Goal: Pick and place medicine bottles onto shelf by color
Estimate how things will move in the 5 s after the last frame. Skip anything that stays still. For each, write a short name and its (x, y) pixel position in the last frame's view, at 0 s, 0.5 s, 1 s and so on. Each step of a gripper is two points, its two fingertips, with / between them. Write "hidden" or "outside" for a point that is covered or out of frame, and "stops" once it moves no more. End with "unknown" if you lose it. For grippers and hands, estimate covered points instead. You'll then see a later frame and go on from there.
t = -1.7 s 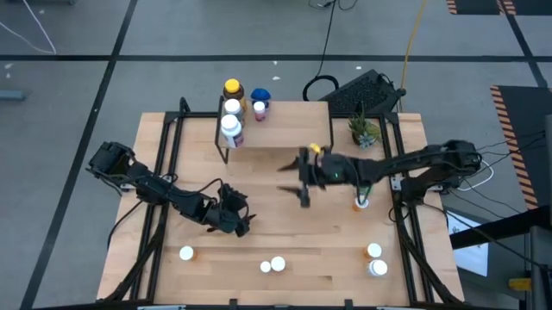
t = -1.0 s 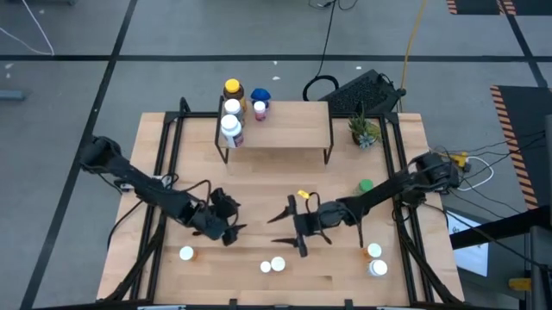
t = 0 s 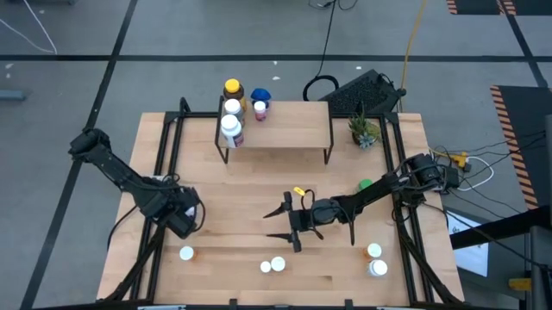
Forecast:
small white bottle with blue label: (191, 212) hidden hidden hidden hidden hidden hidden hidden (263, 212) stops
robot's left gripper: (181, 196)/(189, 215) (183, 193)/(191, 208) (183, 192)/(192, 210) (181, 195)/(189, 213) (182, 200)/(186, 211) (205, 202)/(209, 213) (239, 213)/(239, 225) (247, 210)/(247, 223) (248, 204)/(250, 220) (270, 207)/(274, 226) (272, 209)/(275, 224)
robot's right gripper: (266, 234)/(263, 217) (266, 234)/(263, 218) (266, 234)/(263, 218) (266, 234)/(263, 218) (266, 234)/(263, 217) (256, 229)/(255, 212) (249, 229)/(248, 210) (250, 226)/(250, 211) (259, 219)/(259, 210) (269, 222)/(266, 212) (268, 222)/(266, 212)

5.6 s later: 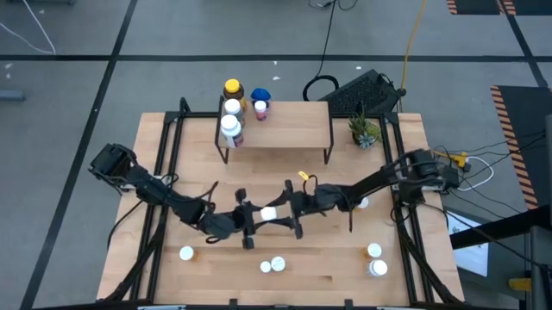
small white bottle with blue label: (268, 214) (269, 211) (268, 207) (265, 197) (265, 147) (263, 123) stops
robot's left gripper: (269, 211)/(271, 220) (268, 205)/(270, 215) (268, 205)/(269, 214) (263, 196)/(266, 209) (242, 183)/(250, 203) (240, 185)/(248, 203) (240, 185)/(248, 203) (240, 185)/(248, 203) (238, 187)/(245, 206) (241, 199)/(245, 220) (252, 204)/(255, 226)
robot's right gripper: (267, 219)/(265, 205) (268, 216)/(266, 199) (268, 213)/(266, 200) (265, 204)/(264, 193) (263, 148)/(264, 137) (259, 126)/(260, 116) (258, 124)/(259, 115) (256, 124)/(259, 112) (262, 132)/(263, 118) (282, 166)/(283, 151) (336, 193)/(341, 180)

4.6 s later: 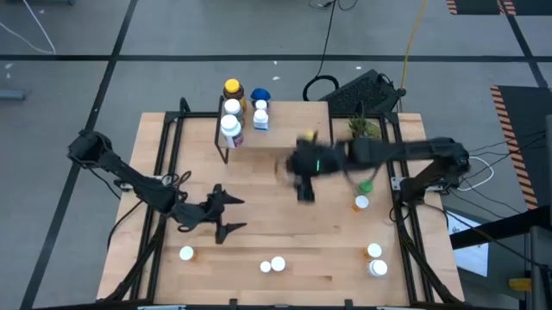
green-capped bottle: (364, 189) hidden hidden hidden (328, 183) (297, 193) (272, 202) (273, 203) (263, 207) (259, 211) (259, 211)
robot's left gripper: (245, 203)/(247, 224) (254, 204)/(256, 226) (255, 200)/(258, 221) (255, 200)/(257, 221) (256, 191)/(261, 211) (273, 196)/(275, 218) (272, 191)/(278, 211) (274, 199)/(276, 210) (266, 204)/(267, 217) (264, 209)/(262, 223) (264, 209)/(262, 223)
robot's right gripper: (284, 184)/(284, 169) (345, 192)/(351, 179) (363, 185)/(372, 176) (363, 190)/(371, 182) (330, 184)/(337, 179) (291, 198)/(296, 193) (273, 204)/(278, 197) (278, 209)/(280, 197) (282, 208)/(281, 190) (272, 216)/(268, 196) (261, 218)/(258, 202)

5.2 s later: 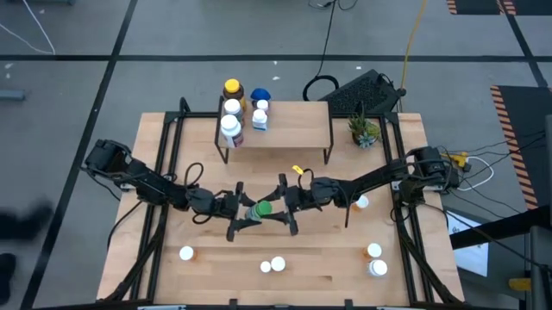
green-capped bottle: (259, 211) (259, 212) (260, 189) (261, 161) (261, 133) stops
robot's left gripper: (264, 208)/(262, 222) (264, 203)/(262, 223) (258, 202)/(258, 221) (252, 201)/(254, 219) (252, 194)/(256, 210) stops
robot's right gripper: (260, 216)/(258, 204) (260, 215)/(259, 203) (264, 205)/(264, 193) (261, 141)/(264, 130) (256, 134)/(259, 124) (255, 134)/(258, 123) (255, 133)/(259, 119) (258, 141)/(261, 126) (261, 138)/(265, 122) (259, 161)/(261, 147) (256, 161)/(257, 153)

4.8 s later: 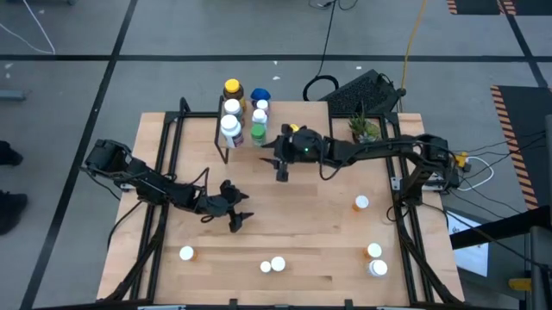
round white bottle with white cap: (377, 268) (377, 268) (377, 268) (377, 268) (377, 268) (377, 268) (377, 268) (377, 268) (377, 268) (377, 268) (365, 263)
robot's left gripper: (249, 197)/(254, 213) (249, 196)/(254, 212) (249, 196)/(254, 212) (248, 197)/(253, 214) (245, 212)/(248, 229) (254, 215)/(256, 234) (290, 228)/(290, 249) (309, 233)/(308, 255) stops
robot's right gripper: (260, 158)/(261, 148) (254, 157)/(256, 150) (257, 150)/(258, 143) (257, 156)/(258, 149) (268, 204)/(266, 197) (316, 226)/(312, 209) (362, 259)/(359, 240) (383, 273)/(383, 254) (381, 274)/(380, 255) (379, 274)/(379, 260) (370, 271)/(370, 258)

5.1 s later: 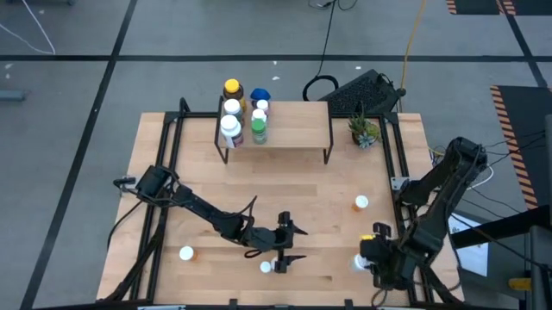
round white bottle with white cap: (362, 262) (329, 242) (311, 232) (306, 228) (302, 242) (295, 267) (291, 273) (289, 277) (291, 268) (296, 240) (298, 226)
robot's left gripper: (308, 234)/(307, 256) (311, 232)/(310, 254) (307, 220)/(310, 241) (306, 219)/(310, 237) (306, 231)/(307, 245) (299, 279)/(288, 292) (297, 282)/(285, 294) (298, 279)/(287, 291) (303, 266)/(292, 285) (303, 223)/(305, 247) (303, 222)/(305, 235)
robot's right gripper: (365, 267)/(365, 254) (321, 241)/(325, 230) (312, 231)/(316, 221) (305, 232)/(309, 223) (309, 233)/(309, 218) (322, 278)/(309, 257) (302, 289)/(287, 270) (297, 291)/(286, 278) (293, 283)/(284, 269) (292, 240)/(293, 226) (293, 228)/(295, 215)

